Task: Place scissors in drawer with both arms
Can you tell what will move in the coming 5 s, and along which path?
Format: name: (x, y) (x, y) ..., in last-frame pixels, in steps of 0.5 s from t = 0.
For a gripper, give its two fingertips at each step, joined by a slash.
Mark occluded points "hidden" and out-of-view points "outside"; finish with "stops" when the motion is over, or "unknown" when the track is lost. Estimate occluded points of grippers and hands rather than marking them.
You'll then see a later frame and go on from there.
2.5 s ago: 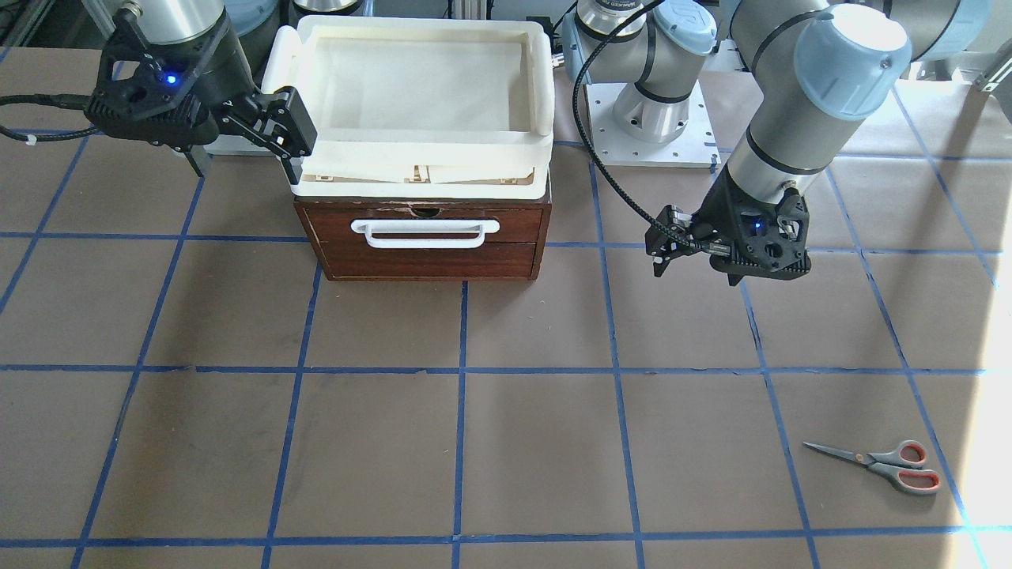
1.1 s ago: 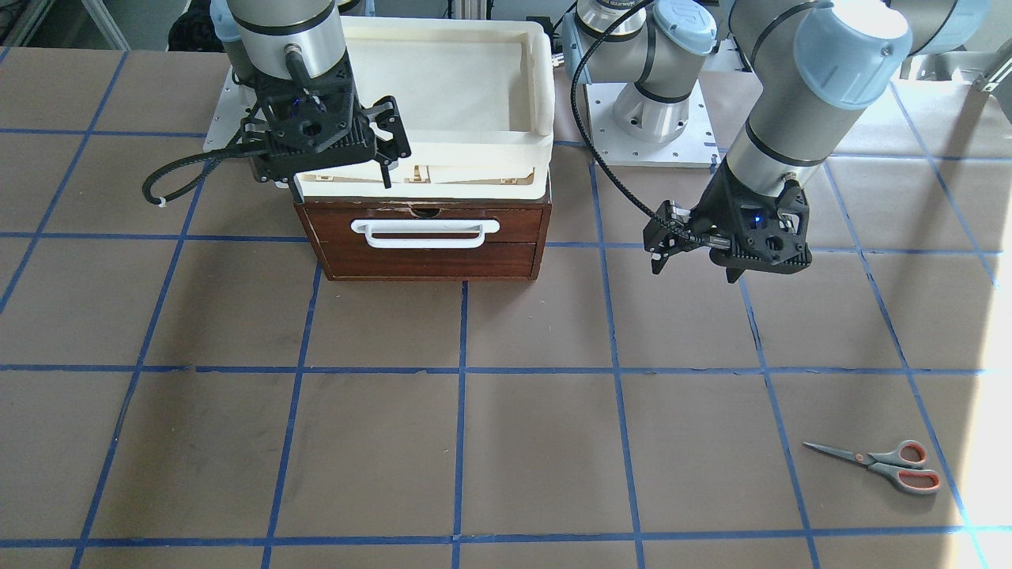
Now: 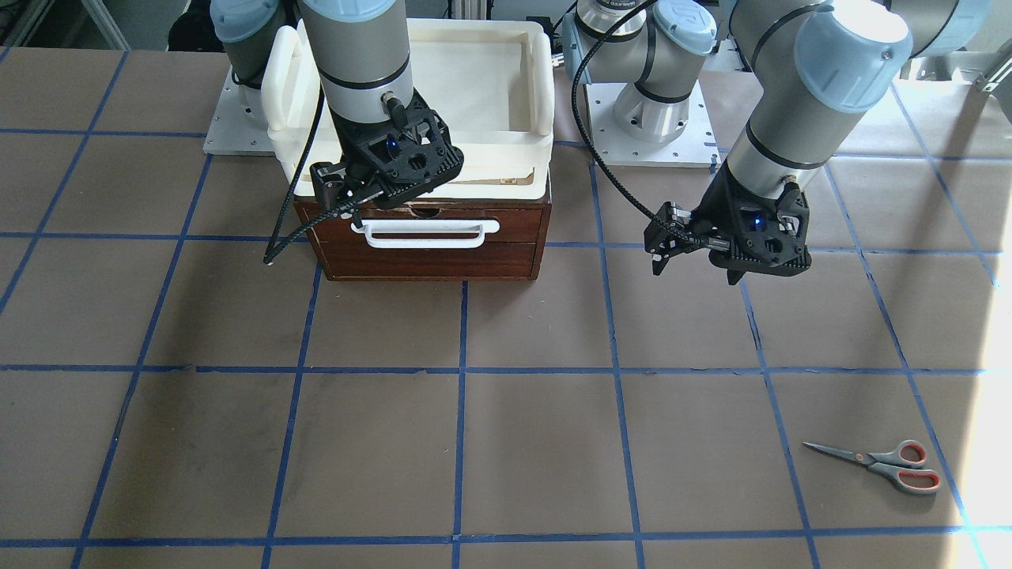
wooden drawer with white handle: (424, 193) (424, 193) (424, 193) (424, 193) (424, 193) (424, 193) (424, 194) (424, 202) (423, 220) (422, 247) (421, 274)
robot's left gripper: (726, 280)/(657, 271) (758, 294)/(687, 277) (778, 306)/(710, 282) (788, 320)/(722, 287) (792, 331)/(731, 291) (808, 337)/(752, 291) (818, 341)/(768, 290) (857, 343)/(819, 287) (897, 357)/(870, 298) (922, 395)/(903, 338) (934, 440)/(912, 383)
robot's right gripper: (424, 189)/(360, 221) (412, 217)/(365, 268) (411, 234)/(392, 298) (411, 243)/(407, 306) (414, 237)/(412, 299) (414, 236)/(413, 297) (413, 235)/(412, 295) (416, 251)/(416, 307) (421, 286)/(420, 324) (419, 324)/(418, 363) (412, 352)/(410, 393)

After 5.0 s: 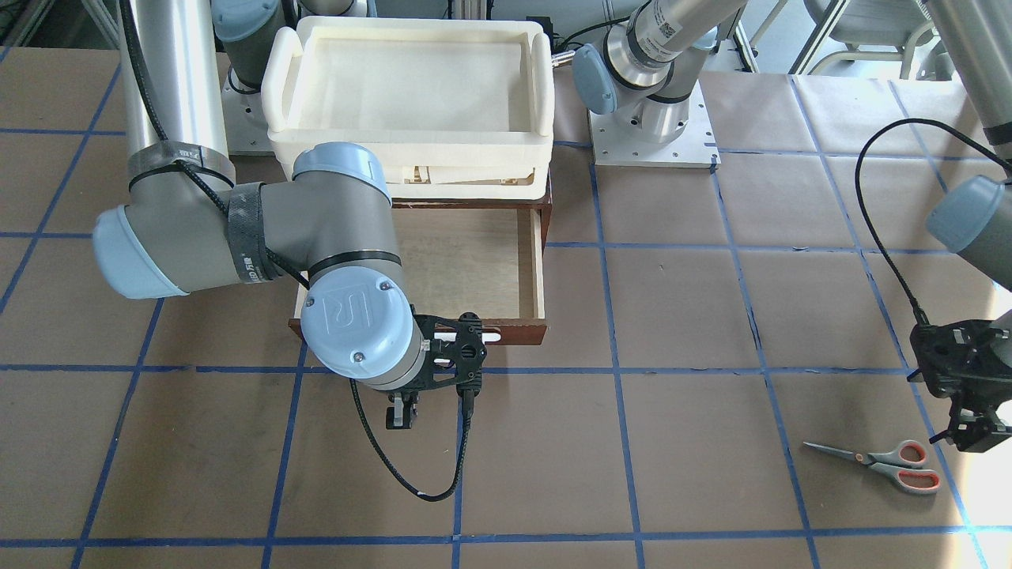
scissors with orange-grey handles: (882, 465) (882, 465) (882, 465) (882, 465) (882, 465) (881, 461) (880, 456) (847, 435) (760, 384) (663, 333) (515, 283)
robot's left gripper: (934, 439)/(912, 382) (911, 463)/(893, 409) (888, 473)/(872, 420) (885, 479)/(869, 427) (877, 481)/(862, 429) (871, 474)/(862, 438) (873, 469)/(867, 447) (853, 456)/(847, 432) (790, 406)/(785, 380) (649, 351)/(648, 325) (506, 300)/(508, 277)
robot's right gripper: (412, 351)/(410, 392) (413, 364)/(412, 407) (413, 350)/(408, 412) (406, 289)/(383, 361) (389, 180)/(342, 237) (345, 125)/(271, 160) (254, 125)/(163, 145) (254, 118)/(163, 120) (306, 120)/(221, 114) (310, 149)/(221, 145) (294, 166)/(203, 159)

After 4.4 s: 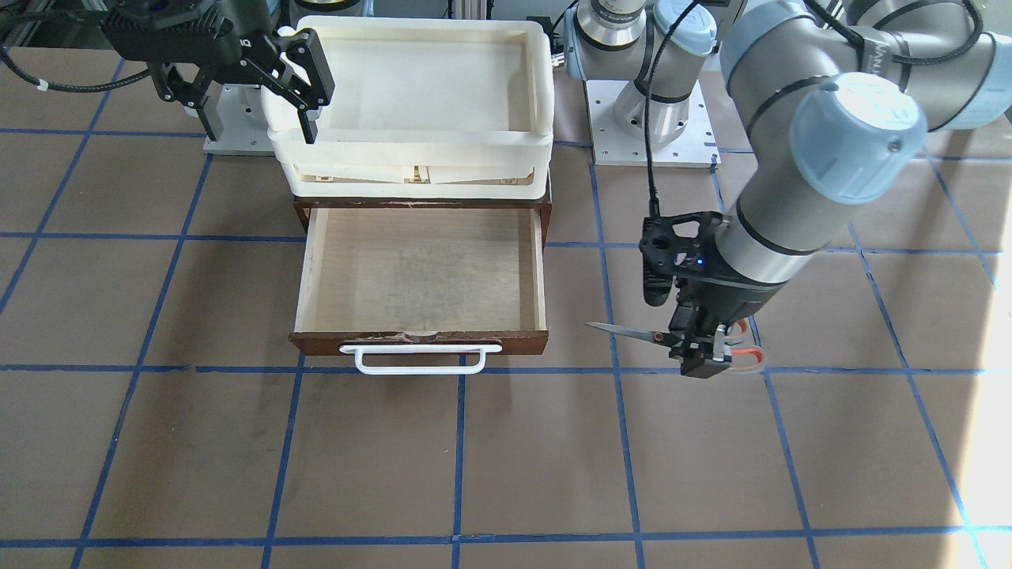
scissors with orange-grey handles: (686, 341) (533, 290) (491, 279) (472, 279) (460, 282) (460, 286) stops
robot's left gripper: (676, 360)/(674, 334) (517, 305)/(519, 282) (473, 281)/(474, 258) (456, 287)/(458, 265) (452, 293)/(454, 271) (456, 299)/(457, 248) (509, 288)/(491, 228) (619, 283)/(560, 230) (725, 280)/(646, 249) (746, 254)/(669, 242) (776, 241)/(701, 241)
robot's right gripper: (311, 140)/(223, 136) (293, 166)/(202, 159) (303, 163)/(213, 159) (315, 161)/(226, 161) stops

